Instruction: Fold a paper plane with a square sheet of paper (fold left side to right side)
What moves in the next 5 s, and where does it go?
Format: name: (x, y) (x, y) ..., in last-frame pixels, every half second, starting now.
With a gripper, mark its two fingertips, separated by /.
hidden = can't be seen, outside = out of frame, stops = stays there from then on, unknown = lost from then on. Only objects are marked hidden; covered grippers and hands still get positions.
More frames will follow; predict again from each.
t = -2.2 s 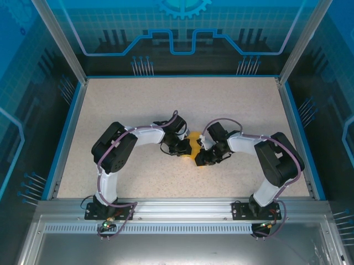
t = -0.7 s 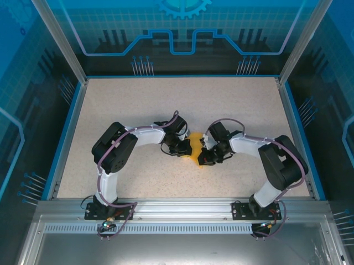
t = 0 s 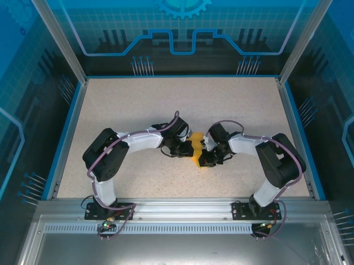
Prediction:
robot's left gripper: (191, 156)/(192, 156) (195, 160)/(195, 160) (195, 162)/(196, 162) (194, 160)/(194, 160) (184, 149)/(184, 149) (175, 141)/(178, 141) (179, 148)/(185, 145) (182, 151)/(188, 148) (185, 150)/(189, 148) (187, 148)/(191, 145) (188, 147)/(191, 145)
robot's right gripper: (200, 166)/(200, 166) (200, 166)/(200, 166) (200, 167)/(200, 167) (200, 167)/(200, 167) (201, 167)/(201, 167) (201, 166)/(203, 166) (200, 156)/(206, 154) (198, 155)/(206, 152) (191, 161)/(198, 156) stops

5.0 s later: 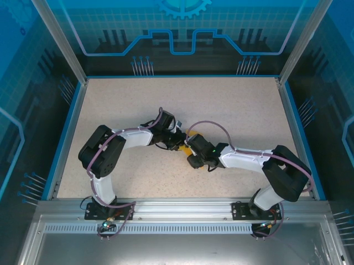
robot's left gripper: (188, 147)/(191, 145) (187, 147)/(190, 145) (180, 144)/(186, 140) (178, 146)/(183, 142) (185, 153)/(188, 151) (188, 154)/(192, 151) stops
robot's right gripper: (192, 160)/(199, 155) (195, 158)/(198, 156) (196, 161)/(197, 160) (197, 162)/(197, 162) (195, 162)/(196, 162) (196, 162)/(196, 162) (195, 161)/(198, 161) (192, 156)/(196, 156) (196, 154)/(196, 154) (201, 155)/(201, 155) (201, 155)/(201, 155)

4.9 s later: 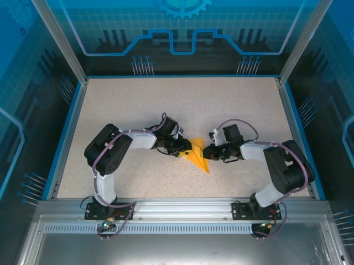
robot's right gripper: (201, 155)/(201, 155) (200, 155)/(200, 155) (198, 155)/(198, 155) (198, 155)/(198, 155) (198, 156)/(201, 156) (201, 165)/(207, 163) (203, 169)/(207, 167) (205, 170)/(207, 169) (206, 171)/(208, 170) (206, 171)/(207, 171) (202, 171)/(205, 169)

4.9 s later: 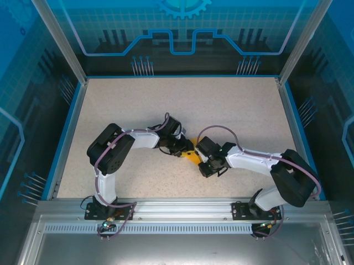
robot's left gripper: (190, 154)/(193, 152) (189, 154)/(193, 152) (190, 154)/(193, 152) (189, 154)/(193, 152) (189, 154)/(193, 152) (189, 154)/(193, 152) (189, 154)/(193, 152) (189, 154)/(193, 152) (193, 146)/(197, 144) (201, 147)/(204, 145) (197, 150)/(201, 148)
robot's right gripper: (204, 172)/(206, 170) (196, 159)/(201, 158) (195, 157)/(198, 157) (200, 156)/(200, 156) (205, 154)/(205, 154) (206, 157)/(206, 157) stops

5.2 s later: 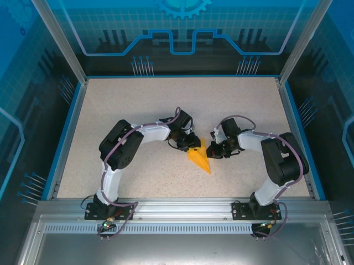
robot's right gripper: (207, 157)/(207, 157) (206, 154)/(208, 155) (204, 155)/(205, 155) (203, 163)/(204, 163) (204, 166)/(205, 166) (205, 167)/(205, 167) (206, 170)/(206, 170) (209, 173)/(209, 173) (212, 174)/(212, 174) (205, 164)/(205, 164) (206, 166)/(206, 166)

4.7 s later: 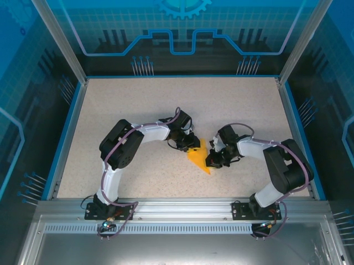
orange paper sheet: (199, 153) (199, 153) (199, 153) (199, 153) (198, 152) (198, 152) (198, 151) (199, 149) (198, 142) (197, 125) (199, 126)
robot's left gripper: (195, 150)/(198, 149) (195, 152)/(198, 151) (202, 160)/(204, 159) (201, 156)/(202, 155) (193, 138)/(194, 137) (184, 131)/(188, 129) (188, 143)/(193, 140) (196, 146)/(200, 144) (197, 132)/(198, 132) (195, 115)/(195, 115) (196, 116)/(196, 116)
robot's right gripper: (206, 166)/(206, 166) (206, 166)/(206, 166) (206, 166)/(206, 166) (207, 166)/(207, 166) (207, 166)/(207, 166) (204, 166)/(204, 166) (203, 150)/(210, 150) (206, 146)/(217, 146) (207, 144)/(216, 146) (201, 140)/(204, 143) (199, 135)/(200, 136)

